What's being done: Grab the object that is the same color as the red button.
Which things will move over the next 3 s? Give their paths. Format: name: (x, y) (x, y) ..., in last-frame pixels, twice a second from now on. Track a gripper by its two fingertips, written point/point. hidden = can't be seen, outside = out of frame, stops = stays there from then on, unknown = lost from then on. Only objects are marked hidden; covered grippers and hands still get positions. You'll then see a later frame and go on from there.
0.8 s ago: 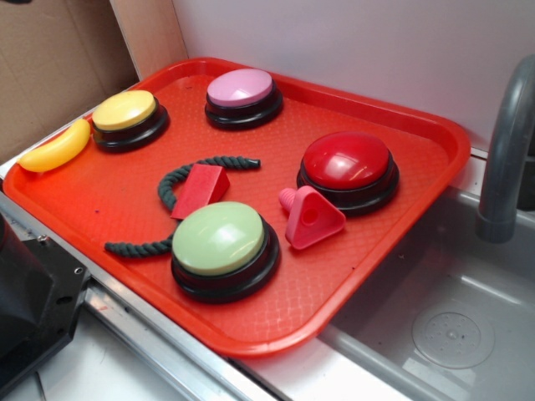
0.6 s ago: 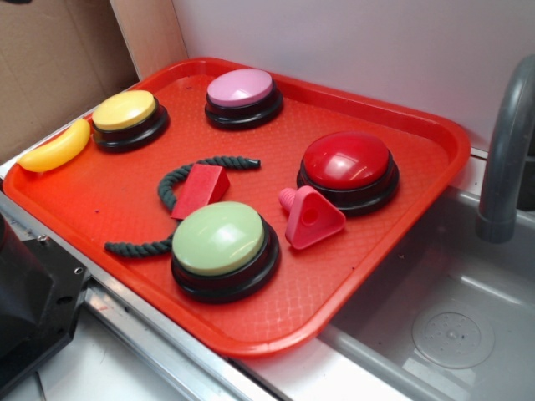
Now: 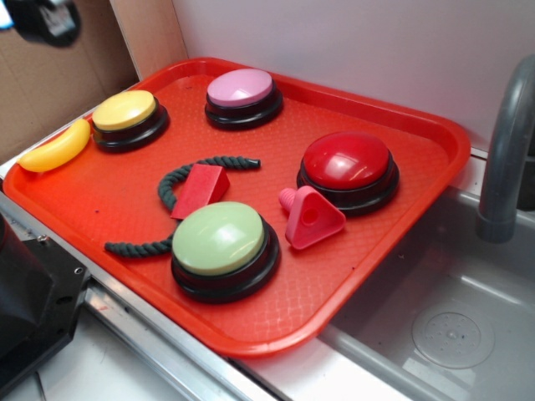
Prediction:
red wedge block: (201, 190) (201, 190) (201, 190) (201, 190) (200, 190) (185, 176) (148, 130)
robot's right gripper: (14, 30)/(61, 41) (93, 98)/(157, 99) (156, 142)/(219, 142) (175, 172)/(235, 173) (182, 188)/(241, 188) (190, 191)/(233, 191) (151, 134)/(193, 137)

